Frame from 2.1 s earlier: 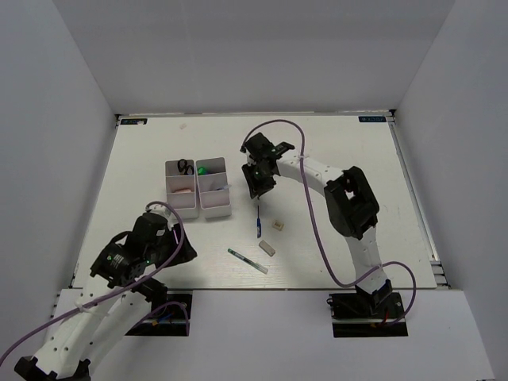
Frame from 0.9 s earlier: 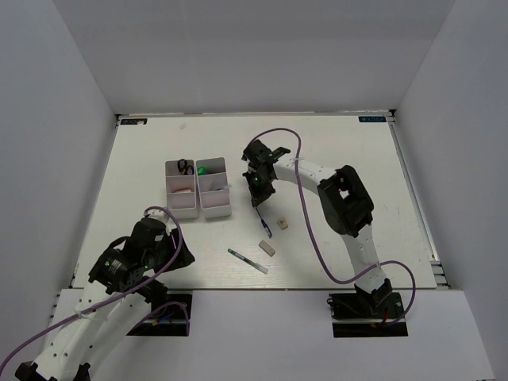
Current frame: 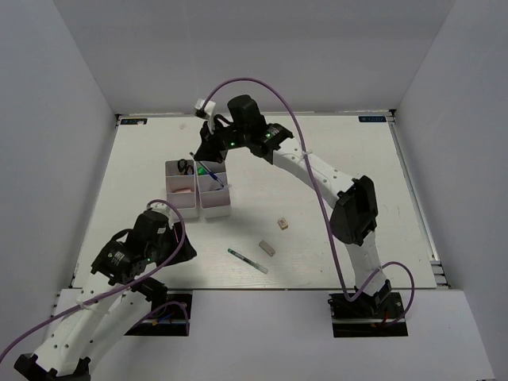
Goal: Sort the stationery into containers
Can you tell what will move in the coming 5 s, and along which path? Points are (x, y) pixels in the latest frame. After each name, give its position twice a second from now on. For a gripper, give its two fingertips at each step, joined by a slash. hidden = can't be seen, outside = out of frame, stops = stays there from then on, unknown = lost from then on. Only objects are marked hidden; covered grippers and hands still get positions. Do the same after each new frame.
blue-handled screwdriver: (208, 171) (201, 168) hidden (216, 185) (216, 185) (216, 185) (216, 185) (216, 185) hidden hidden (216, 185)
green and clear pen: (248, 261) (248, 261) (248, 261) (248, 261) (248, 261) (248, 261) (248, 261) (246, 257) (245, 210) hidden hidden
robot's left gripper: (180, 256)/(195, 253) (180, 255)/(195, 252) (181, 255)/(196, 252) (202, 252)/(202, 252) (216, 260)/(233, 255) (228, 255)/(243, 246) (232, 258)/(245, 251) (241, 258)/(241, 258) (227, 174)/(227, 174) (208, 165)/(208, 165) (206, 163)/(206, 163)
robot's right gripper: (195, 157)/(195, 157) (188, 159)/(188, 159) (190, 173)/(191, 165) (219, 166)/(221, 161) (300, 209)/(302, 208) (308, 212)/(310, 211) (310, 208)/(312, 208) (307, 205)/(318, 205) (312, 208)/(312, 208) (305, 212)/(310, 210) (304, 212)/(309, 210)

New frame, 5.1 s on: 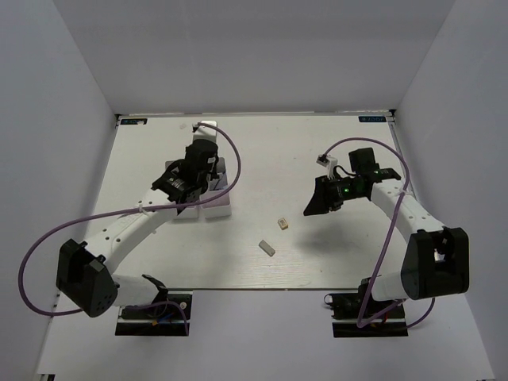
robot's left gripper: (208, 161)/(208, 161) (210, 158)/(210, 158) (213, 160)/(213, 160) (205, 168)/(217, 170) (218, 165)/(218, 165) (226, 171)/(229, 172) (222, 175)/(228, 176) (222, 176)/(228, 177) (221, 174)/(227, 175) stops

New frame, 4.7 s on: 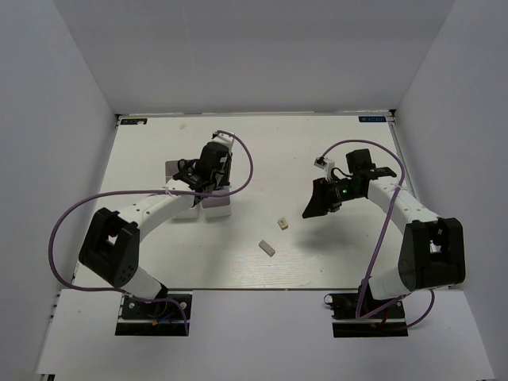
blue-handled screwdriver: hidden hidden hidden hidden hidden hidden (179, 199) (181, 194) (183, 187) hidden hidden
robot's left gripper: (219, 171)/(225, 173) (219, 170)/(226, 171) (222, 168)/(223, 169) (227, 161)/(229, 161) (203, 168)/(205, 169) (178, 175)/(179, 175) (171, 178)/(173, 178) (174, 168)/(175, 168) (178, 171)/(179, 171) (175, 174)/(180, 173) (184, 207)/(200, 207)
robot's right gripper: (303, 215)/(309, 213) (303, 215)/(309, 213) (303, 216)/(308, 214) (303, 217)/(309, 215) (302, 217)/(308, 215) (302, 217)/(308, 215) (302, 217)/(309, 214) (302, 218)/(310, 214) (302, 218)/(310, 214) (301, 221)/(307, 217) (286, 231)/(294, 222)

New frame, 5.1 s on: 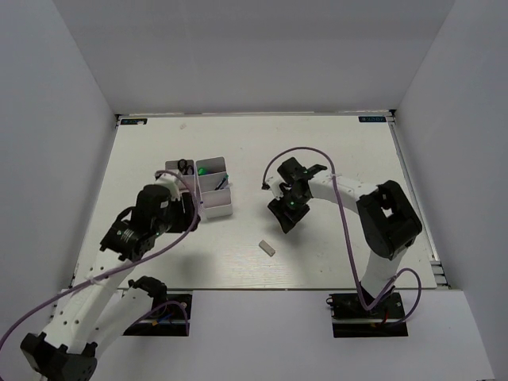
small tan eraser: hidden (284, 223) (269, 218) hidden hidden hidden (221, 204) (221, 204) (221, 204) (221, 204) hidden
grey oblong eraser: (267, 248) (267, 248) (267, 248) (267, 248) (267, 248) (267, 248) (267, 248) (267, 248) (267, 248) (269, 245) (240, 225)
robot's left gripper: (182, 217)/(198, 217) (176, 240)/(192, 239) (184, 244)/(189, 244) (182, 248)/(189, 247) (181, 249)/(188, 248) (180, 250)/(188, 249) (184, 250)/(184, 250) (175, 251)/(193, 250) stops
robot's right gripper: (285, 231)/(294, 222) (279, 226)/(286, 218) (274, 225)/(276, 222) (220, 198)/(221, 194) (213, 203)/(215, 199) (215, 200)/(217, 195) (219, 197)/(219, 197) (271, 244)/(278, 231) (262, 250)/(270, 238) (265, 244)/(267, 242) (239, 229)/(241, 226)

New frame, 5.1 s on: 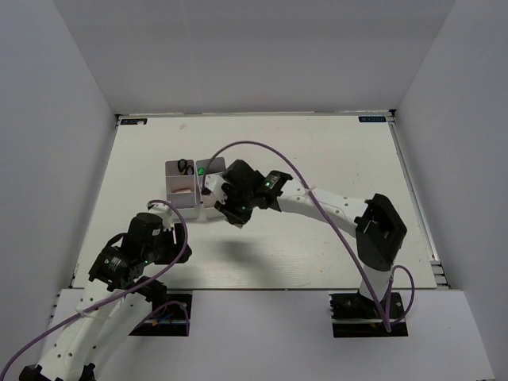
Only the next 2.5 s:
grey oblong eraser: (236, 222) hidden hidden hidden (208, 204) (208, 204)
robot's right gripper: (231, 221)/(232, 218) (215, 203)/(215, 199) (211, 198)/(211, 194) (214, 198)/(214, 197) (259, 184)/(275, 165) unknown

